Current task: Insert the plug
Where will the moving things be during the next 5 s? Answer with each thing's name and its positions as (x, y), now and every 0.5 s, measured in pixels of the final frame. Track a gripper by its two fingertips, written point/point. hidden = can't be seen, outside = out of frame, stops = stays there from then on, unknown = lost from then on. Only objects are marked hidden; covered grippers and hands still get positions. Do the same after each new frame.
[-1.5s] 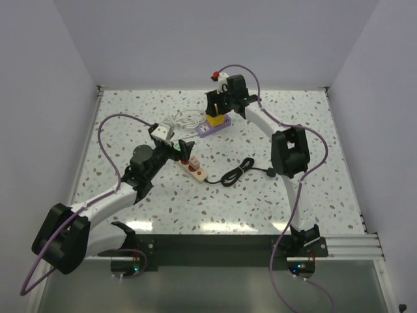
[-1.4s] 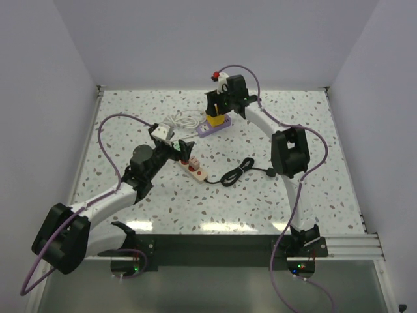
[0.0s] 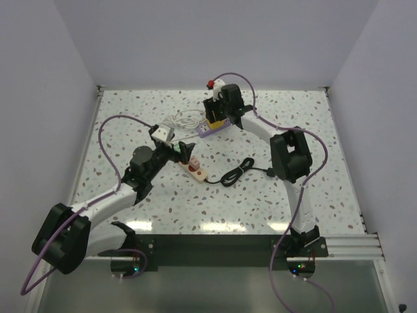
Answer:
robot's right gripper: (208, 116)/(219, 110) (207, 115)/(218, 109) (207, 115)/(218, 109) (206, 115)/(217, 109) (208, 117)/(219, 111) (207, 117)/(219, 111) (207, 117)/(218, 112) (207, 117)/(219, 112) (207, 117)/(219, 112) (208, 125)/(222, 120) (209, 125)/(222, 120)

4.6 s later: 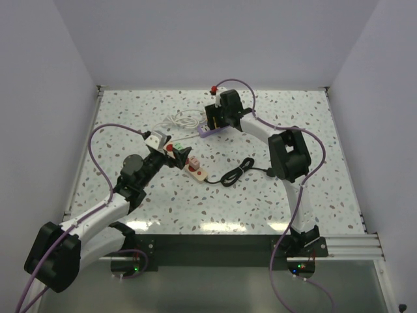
robot's left gripper: (171, 136)/(190, 147) (171, 136)/(190, 147) (172, 137)/(191, 147) (173, 138)/(192, 148) (173, 138)/(192, 149) (174, 138)/(192, 149) (174, 138)/(193, 149) (172, 135)/(192, 145) (160, 127)/(183, 132) (144, 129)/(168, 128) (140, 132)/(164, 131)
robot's right gripper: (208, 125)/(222, 120) (209, 124)/(222, 120) (209, 124)/(222, 119) (210, 121)/(222, 117) (209, 122)/(220, 116) (208, 123)/(219, 117) (208, 123)/(219, 117) (202, 128)/(218, 120) (214, 130)/(233, 121) (255, 127)/(279, 126) (275, 128)/(301, 132)

